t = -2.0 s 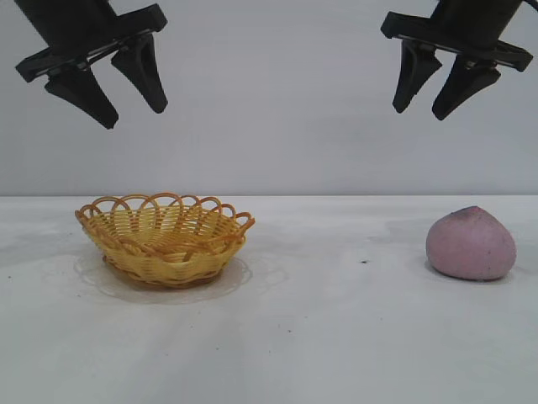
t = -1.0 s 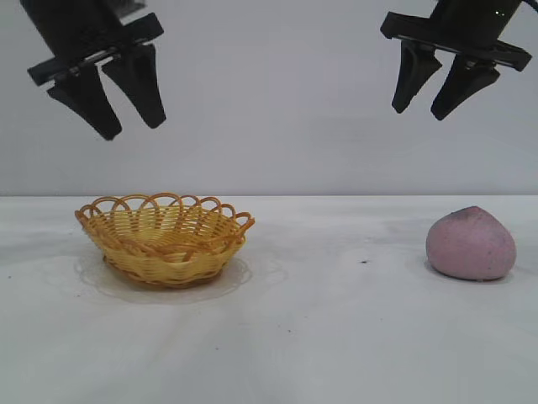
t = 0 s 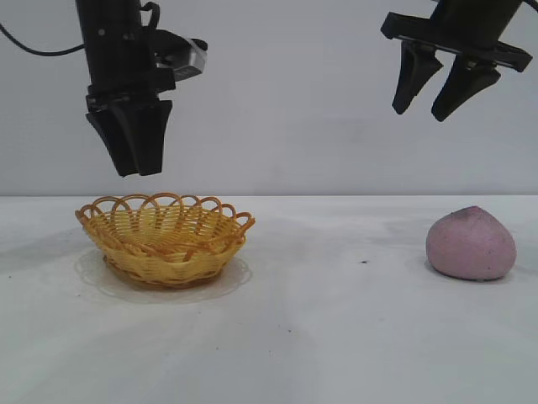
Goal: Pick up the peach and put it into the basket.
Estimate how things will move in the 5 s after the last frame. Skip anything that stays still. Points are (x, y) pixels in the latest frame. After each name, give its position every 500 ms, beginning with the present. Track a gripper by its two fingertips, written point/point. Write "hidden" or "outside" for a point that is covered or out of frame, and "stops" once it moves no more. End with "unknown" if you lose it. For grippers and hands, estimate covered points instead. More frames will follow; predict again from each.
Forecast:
yellow wicker basket: (165, 241) (165, 240) (165, 239) (176, 230) (220, 158) (236, 164) (263, 206) (272, 231) (269, 245) stops
robot's left gripper: (135, 179)/(150, 179) (132, 183)/(148, 184) (125, 220)/(140, 222) (127, 223)/(131, 224) (159, 139)/(159, 139) (151, 166)/(151, 166) (184, 227)/(184, 227) (192, 249)/(192, 249) (175, 259)/(208, 240) (112, 191)/(147, 182) outside

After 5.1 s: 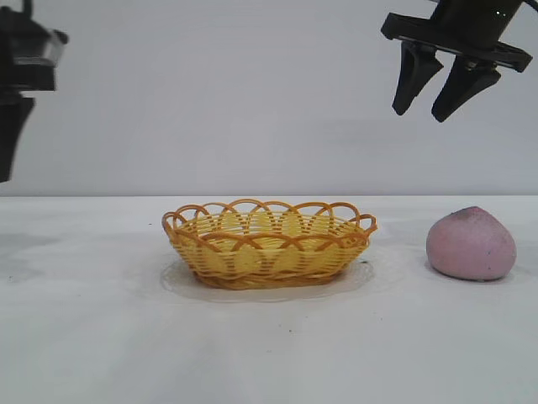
robot's right gripper: (401, 118)/(426, 124) (401, 118)/(426, 124) (401, 118)/(426, 124) (401, 120)/(426, 126) (401, 122)/(427, 128) (403, 123)/(429, 129) (403, 123)/(429, 129) (404, 127)/(430, 132) (415, 135)/(441, 140) (440, 150)/(469, 159) (447, 176)/(482, 182)

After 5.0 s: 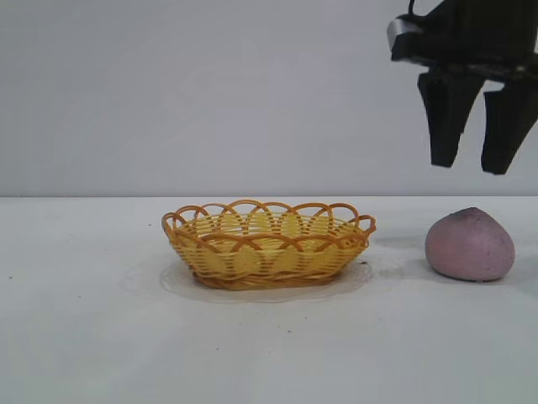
pink peach: (471, 244) (452, 199) (420, 156) (316, 176) (271, 228) (265, 231) stops
robot's right gripper: (448, 171)/(484, 176) (478, 252)/(484, 253) (422, 142)/(422, 142) (279, 179)/(279, 179) (262, 214)/(298, 214) (317, 132)/(352, 132) (505, 122)/outside outside outside stops

